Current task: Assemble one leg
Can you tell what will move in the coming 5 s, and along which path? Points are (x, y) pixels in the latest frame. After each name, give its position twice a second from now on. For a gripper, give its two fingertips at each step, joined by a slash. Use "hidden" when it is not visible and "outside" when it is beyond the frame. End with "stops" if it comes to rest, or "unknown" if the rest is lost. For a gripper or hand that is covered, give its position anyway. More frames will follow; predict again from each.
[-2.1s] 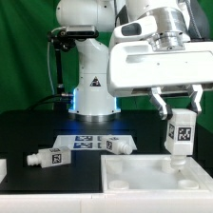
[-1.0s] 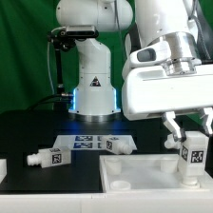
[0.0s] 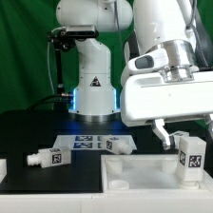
gripper: (178, 147)/(206, 144) (177, 152)/outside (167, 155)/(207, 148) (179, 153)/(197, 151) (180, 152)/(199, 153) (187, 149)/(198, 154) (179, 151)/(209, 155) (178, 152)/outside (172, 157)/(205, 152) (181, 155)/(199, 154) (184, 154)/(200, 156)

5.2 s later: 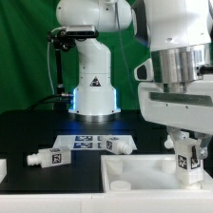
gripper: (185, 153)/(198, 157) (178, 153)/(203, 158) (171, 156)/outside (178, 157)/(211, 154) (185, 155)/(204, 155) (189, 155)/(204, 158) (185, 153)/(208, 161) (178, 155)/outside (176, 157)/outside (185, 157)/(205, 157) (187, 155)/(203, 158)

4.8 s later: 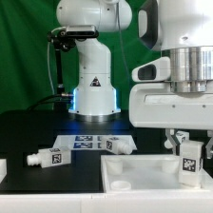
gripper: (185, 156)/(203, 157) (190, 156)/(201, 160) (178, 155)/outside (172, 156)/outside (173, 161)/(211, 156) (183, 159)/(201, 158) (183, 157)/(198, 160) (179, 155)/(201, 162) (174, 160)/outside (175, 162)/outside (185, 161)/(204, 159)

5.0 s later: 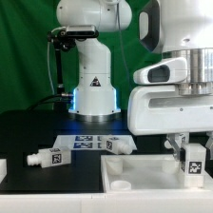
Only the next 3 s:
gripper: (185, 161)/(204, 159) (183, 159)/(201, 161) (184, 158)/(198, 162) (188, 157)/(193, 162) (191, 158)/(192, 163) (196, 136)/(205, 143) (198, 123)/(209, 127)

